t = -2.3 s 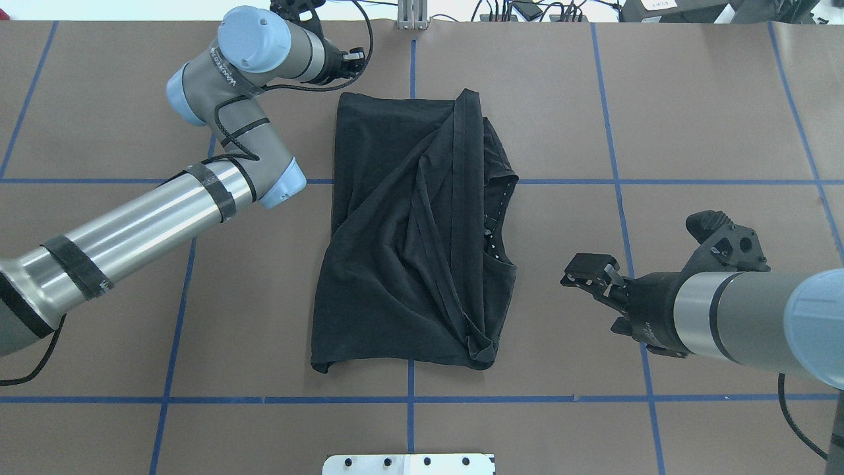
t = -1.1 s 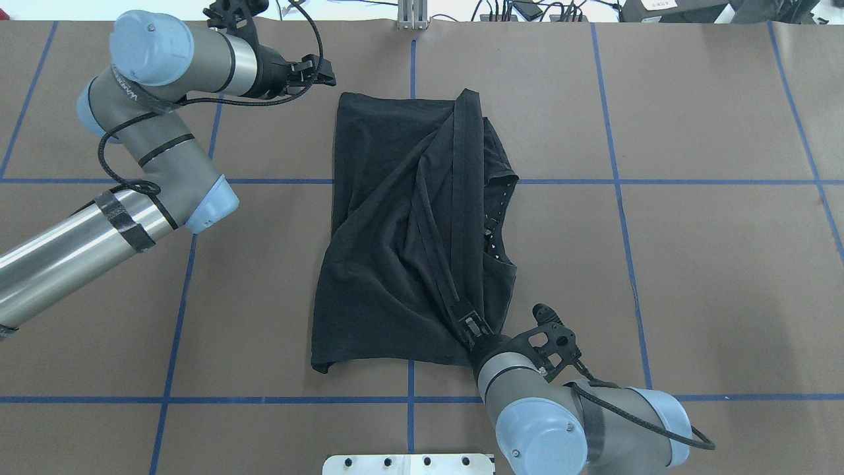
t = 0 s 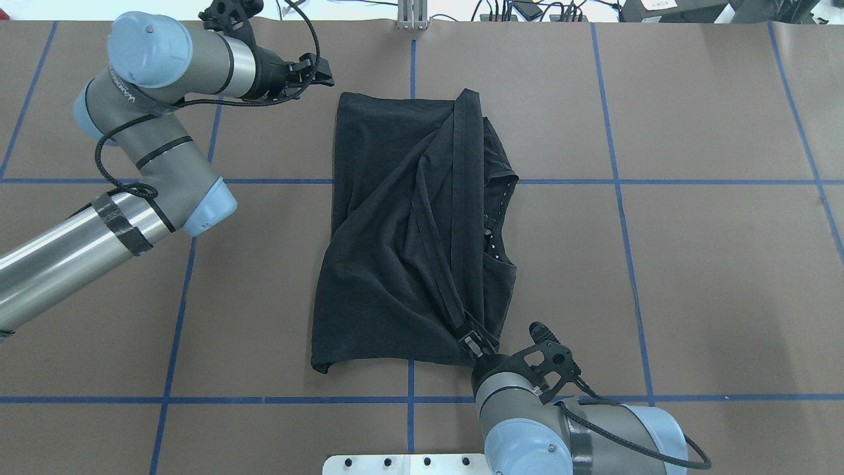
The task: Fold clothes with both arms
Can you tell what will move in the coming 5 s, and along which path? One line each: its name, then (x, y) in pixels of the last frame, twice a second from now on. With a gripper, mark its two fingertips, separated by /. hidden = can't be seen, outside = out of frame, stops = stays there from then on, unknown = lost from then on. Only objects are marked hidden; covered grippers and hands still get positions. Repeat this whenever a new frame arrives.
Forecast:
black T-shirt: (413, 232) (413, 232) (413, 232) (413, 232) (413, 232) (413, 232) (413, 232) (413, 233) (414, 235) (424, 243) (426, 244)
robot's left gripper: (300, 93)/(332, 81) (300, 94)/(332, 81) (300, 95)/(332, 82) (300, 95)/(331, 82) (295, 98)/(326, 85) (291, 101)/(322, 88) (290, 101)/(321, 88) (286, 104)/(317, 91) (269, 142)/(298, 124) (290, 261)/(319, 240) (302, 337)/(327, 320)
robot's right gripper: (473, 330)/(500, 364) (477, 332)/(503, 364) (478, 333)/(502, 363) (477, 333)/(502, 362) (478, 333)/(502, 361) (478, 333)/(502, 360) (485, 342)/(491, 349) (485, 344)/(486, 346) (490, 343)/(492, 345) (507, 342)/(509, 344) (509, 343)/(510, 345)

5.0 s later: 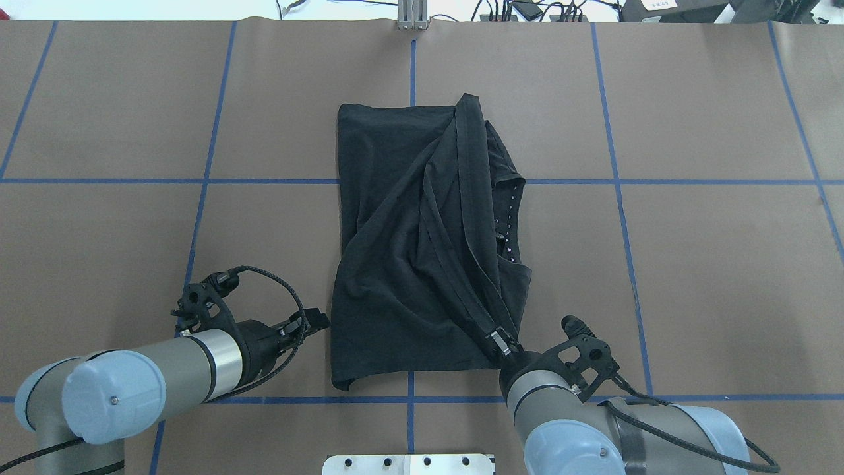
black T-shirt: (426, 244) (426, 245) (427, 246) (427, 247) (428, 249) (429, 249) (432, 233) (435, 217) (433, 206) (433, 194) (434, 182)
robot's left gripper: (302, 335)/(327, 319) (319, 365)/(340, 353) (326, 377)/(346, 366) (331, 382)/(347, 373) (337, 384)/(343, 381) (347, 383)/(347, 383) (343, 325)/(344, 324) (345, 217)/(345, 217) (341, 147)/(342, 146) (339, 96)/(340, 95) (308, 81)/(342, 57)
robot's right gripper: (509, 343)/(510, 345) (508, 345)/(510, 347) (506, 348)/(507, 350) (504, 349)/(506, 351) (503, 350)/(505, 352) (506, 353)/(508, 355) (528, 332)/(530, 335) (524, 249)/(526, 252) (502, 180)/(504, 182) (485, 122)/(487, 124) (482, 64)/(508, 85)

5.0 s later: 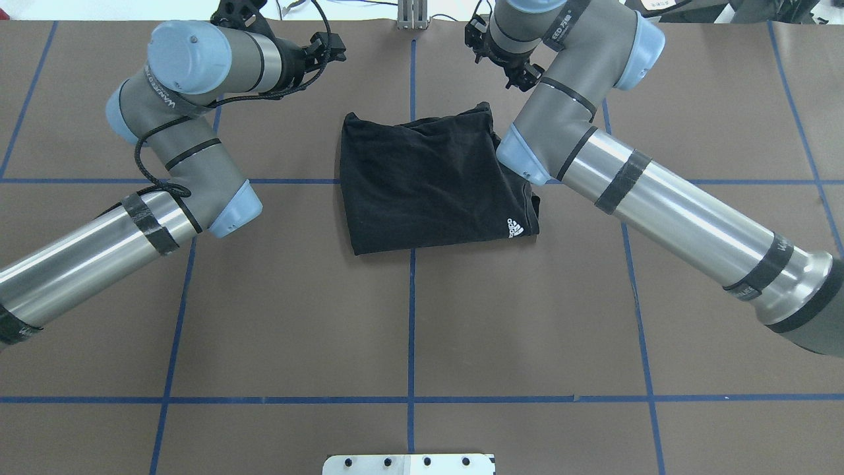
robot's left gripper: (308, 82)/(342, 58) (289, 88)/(329, 67) (178, 111)/(222, 115) (50, 82)/(96, 103) outside outside outside outside outside outside outside
robot's right gripper: (482, 65)/(507, 86) (538, 55)/(579, 84) (670, 78)/(717, 99) (797, 123)/outside outside outside outside outside outside outside outside

